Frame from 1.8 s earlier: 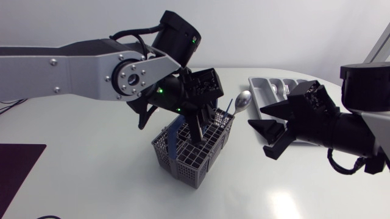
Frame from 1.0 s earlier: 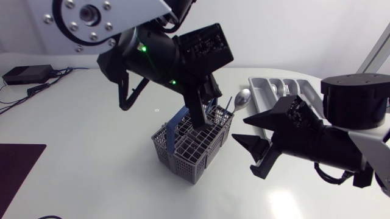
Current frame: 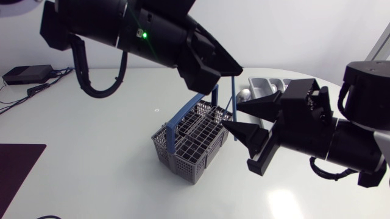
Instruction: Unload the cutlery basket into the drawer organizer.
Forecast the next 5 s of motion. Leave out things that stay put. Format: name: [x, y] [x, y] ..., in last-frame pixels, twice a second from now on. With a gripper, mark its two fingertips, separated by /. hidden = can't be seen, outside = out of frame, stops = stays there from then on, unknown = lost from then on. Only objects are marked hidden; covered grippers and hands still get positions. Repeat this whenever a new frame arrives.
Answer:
grey cutlery basket with blue handle: [193, 139] [193, 139] [193, 139] [193, 139] [190, 139] [188, 137] [187, 135] [186, 134] [187, 132] [189, 131] [190, 131]
blue chopstick: [234, 105] [244, 104] [254, 102] [276, 99] [282, 99] [275, 104] [272, 111] [269, 118] stops
large metal spoon: [234, 111] [234, 111] [234, 111] [234, 111] [233, 113] [231, 114] [230, 115] [229, 115] [231, 111] [234, 106] [236, 102]
robot's left gripper: [239, 79]/[241, 82] [234, 77]/[236, 80] [211, 59]/[229, 75] [198, 47]/[221, 75] [185, 135]/[188, 170] [165, 134]/[168, 165] [181, 100]/[186, 137] [192, 101]/[199, 138] [198, 103]/[206, 139] [204, 107]/[212, 142] [207, 117]/[214, 149]
robot's right gripper: [220, 123]/[234, 107] [223, 120]/[226, 116] [235, 125]/[236, 124] [279, 107]/[280, 107] [279, 105]/[279, 105] [272, 110]/[273, 109] [267, 113]/[275, 113] [257, 95]/[265, 95] [238, 106]/[244, 105] [235, 102]/[236, 102] [241, 82]/[241, 82]

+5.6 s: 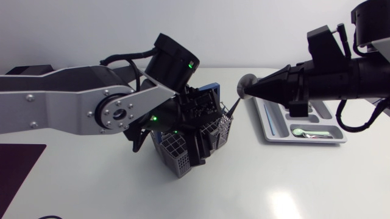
grey cutlery basket with blue handle: [190, 134] [182, 141] [180, 145] [180, 144] [181, 142] [182, 140] [184, 138] stops
large metal spoon: [238, 101] [235, 108] [238, 111] [241, 109] [242, 110] [244, 110] [247, 109] [245, 113] [247, 107] [249, 103] [255, 95]
blue chopstick: [219, 120] hidden hidden hidden hidden [215, 130] hidden hidden hidden hidden hidden
robot's left gripper: [209, 118]/[216, 150] [213, 128]/[219, 157] [213, 129]/[220, 157] [211, 130]/[219, 158] [211, 123]/[219, 149] [212, 136]/[214, 141] [214, 139]/[215, 142] [214, 138]/[216, 141] [214, 137]/[215, 140] stops
robot's right gripper: [243, 91]/[243, 91] [242, 102]/[242, 102] [249, 106]/[249, 106] [253, 103]/[253, 103] [254, 106]/[254, 106] [254, 107]/[254, 107] [258, 105]/[258, 105] [254, 115]/[254, 115] [254, 100]/[254, 100] [258, 94]/[258, 94] [267, 79]/[267, 79]

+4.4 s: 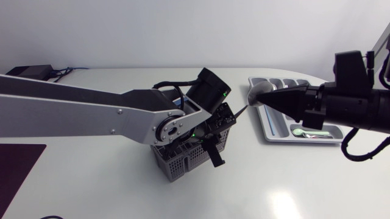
large metal spoon: [247, 105] [255, 96] [257, 93] [259, 90] [261, 90] [258, 93] [250, 83] [249, 76] [259, 88] [258, 91] [268, 81]
robot's left gripper: [213, 136]/[215, 139] [212, 136]/[214, 138] [217, 112]/[222, 123] [219, 102]/[230, 126] [227, 112]/[230, 120] [230, 119]/[232, 126] [229, 123]/[230, 126] [236, 131]/[237, 134] [243, 145]/[244, 149] [243, 147]/[244, 150] [224, 111]/[236, 135]
robot's right gripper: [256, 96]/[256, 96] [265, 84]/[265, 84] [294, 67]/[294, 67] [281, 79]/[281, 79] [278, 79]/[278, 79] [278, 78]/[277, 78] [284, 84]/[282, 79] [255, 120]/[257, 104] [247, 111]/[248, 102] [245, 104]/[245, 103] [257, 83]/[257, 83]

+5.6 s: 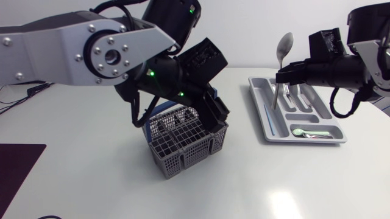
large metal spoon: [280, 69] [280, 74] [282, 77] [285, 81] [286, 85] [285, 89] [285, 94] [285, 96] hidden hidden hidden
robot's left gripper: [213, 98]/[230, 124] [199, 95]/[217, 121] [188, 93]/[206, 119] [185, 94]/[203, 121] [185, 94]/[203, 121] [184, 94]/[202, 121] [185, 93]/[203, 120] [190, 98]/[206, 128] [190, 108]/[203, 140] [187, 117]/[198, 152] [186, 123]/[195, 159]
robot's right gripper: [278, 74]/[278, 74] [280, 77]/[280, 77] [282, 78]/[282, 78] [286, 85]/[286, 85] [285, 88]/[285, 88] [282, 90]/[283, 90] [278, 92]/[286, 91] [264, 74]/[276, 72] [240, 107]/[250, 98] [216, 126]/[223, 114] [214, 128]/[218, 119]

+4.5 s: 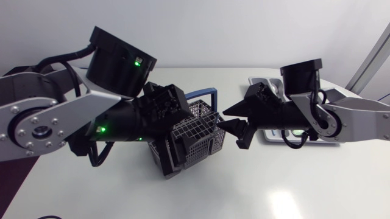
blue chopstick: [214, 130] [214, 130] [213, 129] [232, 104] [251, 80] [276, 95] [274, 108] [275, 117] stops
robot's left gripper: [187, 117]/[198, 152] [186, 123]/[195, 159] [185, 124]/[194, 160] [187, 124]/[196, 162] [184, 128]/[193, 167] [182, 129]/[191, 168] [182, 129]/[191, 169] [182, 129]/[191, 169] [162, 122]/[172, 162] [132, 125]/[145, 156] [141, 122]/[152, 147]
robot's right gripper: [216, 126]/[223, 114] [214, 128]/[218, 119] [213, 122]/[214, 119] [218, 110]/[218, 110] [251, 71]/[251, 71] [277, 85]/[277, 85] [274, 98]/[274, 97] [266, 103]/[267, 103] [263, 90]/[275, 87] [233, 109]/[246, 102] [226, 127]/[239, 119]

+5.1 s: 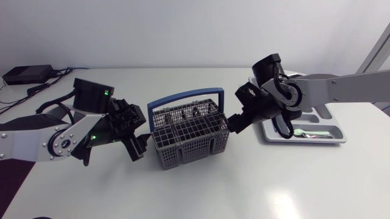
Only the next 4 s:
grey cutlery basket with blue handle: [189, 130] [188, 122] [188, 117] stops
robot's left gripper: [142, 119]/[153, 143] [143, 108]/[155, 129] [144, 101]/[156, 122] [140, 96]/[153, 117] [119, 79]/[138, 102] [74, 71]/[104, 92] [57, 84]/[91, 105] [43, 101]/[81, 114] [46, 122]/[82, 129]
robot's right gripper: [227, 127]/[240, 118] [225, 123]/[238, 114] [224, 120]/[238, 112] [227, 122]/[243, 112] [246, 103]/[270, 92] [277, 102]/[306, 90] [294, 111]/[328, 98] [304, 121]/[341, 109] [307, 129]/[346, 123]

